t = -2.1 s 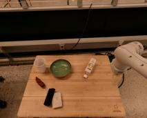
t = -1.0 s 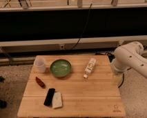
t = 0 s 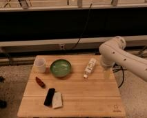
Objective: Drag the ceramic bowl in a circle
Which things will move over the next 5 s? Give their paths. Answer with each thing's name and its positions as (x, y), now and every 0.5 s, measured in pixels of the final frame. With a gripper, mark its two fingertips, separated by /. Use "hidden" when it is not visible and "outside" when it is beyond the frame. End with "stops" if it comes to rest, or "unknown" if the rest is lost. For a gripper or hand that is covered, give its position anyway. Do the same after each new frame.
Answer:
robot's right gripper: (105, 79)/(99, 63) (100, 74)/(93, 59) (97, 72)/(89, 58) (93, 69)/(84, 57) (88, 68)/(79, 57) (83, 69)/(73, 58) (80, 69)/(70, 60) (77, 71)/(67, 62) (77, 72)/(66, 63) (76, 73)/(66, 65) (76, 73)/(65, 66)

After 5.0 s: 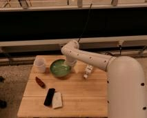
green ceramic bowl: (61, 68) (61, 68) (61, 68) (61, 68) (61, 68) (61, 68) (61, 68) (61, 67) (67, 65) (70, 66) (72, 67)
robot's right gripper: (76, 73)/(65, 66) (76, 74)/(65, 66) (76, 74)/(65, 66) (76, 74)/(65, 66) (77, 73)/(66, 66) (76, 73)/(66, 66) (76, 72)/(67, 66) (72, 70)/(70, 68) (75, 70)/(74, 69) (79, 71)/(78, 70) (84, 73)/(83, 72)

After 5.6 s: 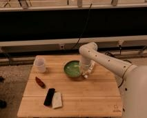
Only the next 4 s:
robot's right gripper: (82, 75)/(81, 74) (82, 75)/(81, 74) (81, 74)/(80, 73) (80, 74)/(80, 73) stops

